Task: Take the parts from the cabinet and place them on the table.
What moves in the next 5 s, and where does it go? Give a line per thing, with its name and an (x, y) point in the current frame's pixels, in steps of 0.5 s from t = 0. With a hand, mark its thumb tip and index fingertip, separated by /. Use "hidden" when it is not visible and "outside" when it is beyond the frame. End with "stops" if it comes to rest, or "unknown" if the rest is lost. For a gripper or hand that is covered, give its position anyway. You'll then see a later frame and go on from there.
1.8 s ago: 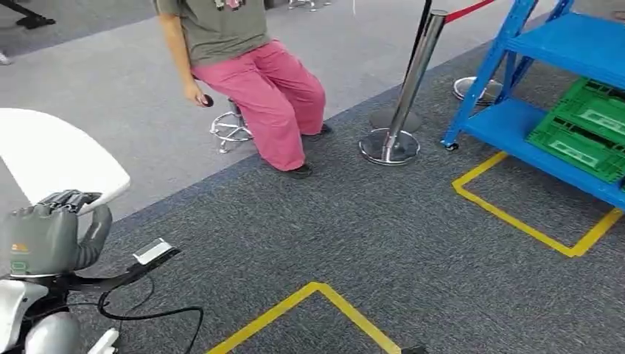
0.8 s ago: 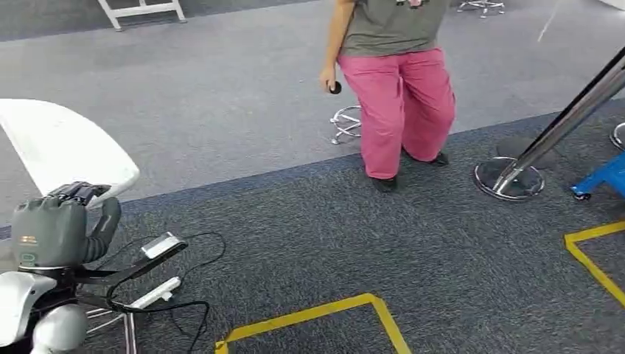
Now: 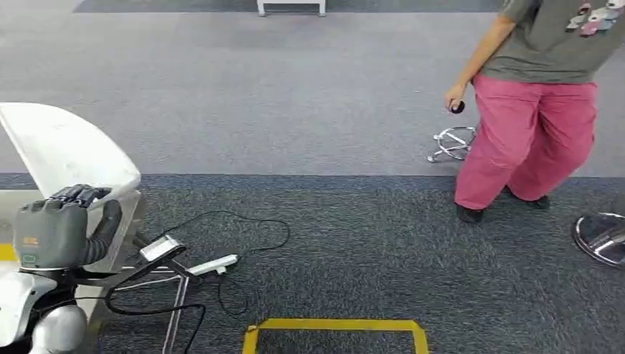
white curved plastic part: (65, 155) (58, 157) (57, 157) (57, 158) (60, 155) (60, 156) (64, 155) (68, 155) (72, 155) (77, 155) (107, 156)
left robot hand: (113, 201)/(111, 190) (106, 204)/(104, 193) (104, 204)/(103, 193) (104, 206)/(103, 194) (106, 203)/(106, 192) (107, 203)/(106, 192) (112, 202)/(110, 191) (116, 203)/(114, 191) (119, 203)/(118, 191) (123, 203)/(122, 192) (143, 205)/(144, 194)

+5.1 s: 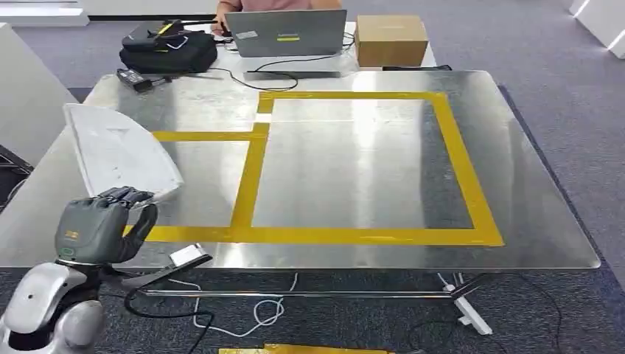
white curved plastic part: (119, 156) (148, 164) (162, 180) (160, 194) (166, 197) (181, 191) (186, 188) (189, 189) (191, 194) (192, 199) (201, 196)
left robot hand: (151, 205)/(153, 195) (174, 210)/(178, 200) (185, 220)/(190, 209) (184, 230)/(190, 219) (189, 233)/(195, 223) (201, 230)/(207, 220) (207, 226)/(212, 216) (211, 228)/(215, 211) (214, 236)/(218, 207) (217, 243)/(221, 202) (241, 249)/(227, 197)

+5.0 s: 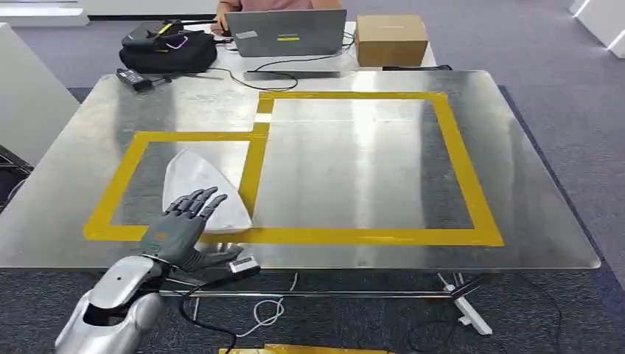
white curved plastic part: (201, 196) (197, 198) (191, 198) (190, 192) (211, 167) (222, 145) (230, 125) (231, 112) (240, 95) (243, 79) (254, 60)
left robot hand: (241, 249)/(227, 197) (247, 240)/(226, 190) (239, 238)/(217, 190) (232, 237)/(208, 190) (224, 236)/(201, 192) (220, 242)/(197, 200) (217, 250)/(194, 210) (197, 284)/(169, 256) (153, 315)/(118, 305) outside outside

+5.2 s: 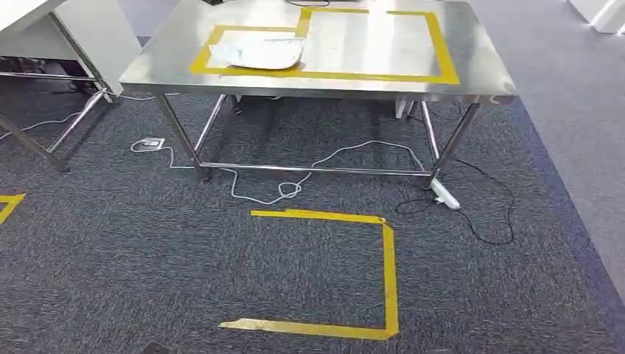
white curved plastic part: (259, 53) (257, 39) (266, 26) (269, 15) (271, 12) (272, 11) (274, 9) (275, 9) (276, 9) (279, 9) (261, 21)

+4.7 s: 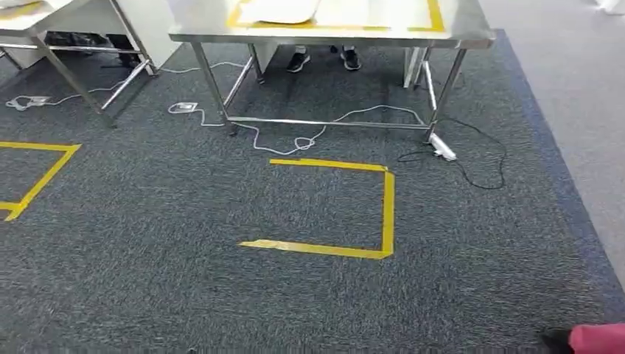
white curved plastic part: (280, 9) (248, 29) (251, 35) (249, 25) (248, 24) (248, 24) (248, 24) (248, 24) (248, 24) (249, 24) (253, 25)

